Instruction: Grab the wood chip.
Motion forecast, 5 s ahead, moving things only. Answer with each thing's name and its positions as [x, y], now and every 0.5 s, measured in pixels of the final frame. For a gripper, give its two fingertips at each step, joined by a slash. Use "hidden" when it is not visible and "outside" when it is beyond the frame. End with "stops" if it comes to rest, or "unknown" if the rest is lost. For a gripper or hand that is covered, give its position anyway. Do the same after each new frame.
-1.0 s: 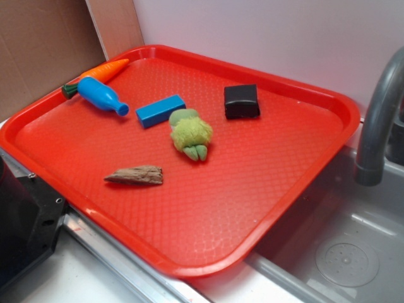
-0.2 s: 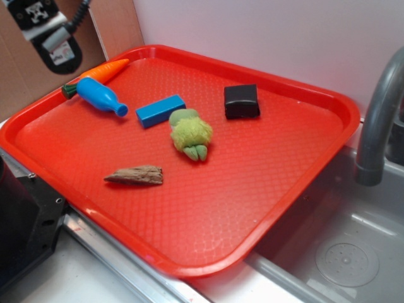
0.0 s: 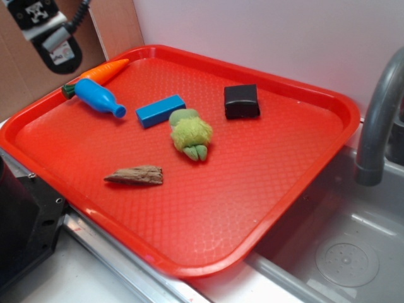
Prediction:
brown wood chip: [136, 175] [136, 175] [136, 175] [136, 175] [136, 175] [136, 175] [136, 175] [135, 174] [129, 171] [60, 85] [18, 33]
robot's right gripper: [62, 39]/[79, 58] [65, 40]/[81, 60] [114, 135]/[129, 166] [128, 160]/[140, 193] [119, 164]/[124, 194] [119, 170]/[123, 185] [117, 162]/[125, 195] [143, 166]/[149, 203] [143, 163]/[147, 186] [96, 88]/[105, 107] outside/[19, 15]

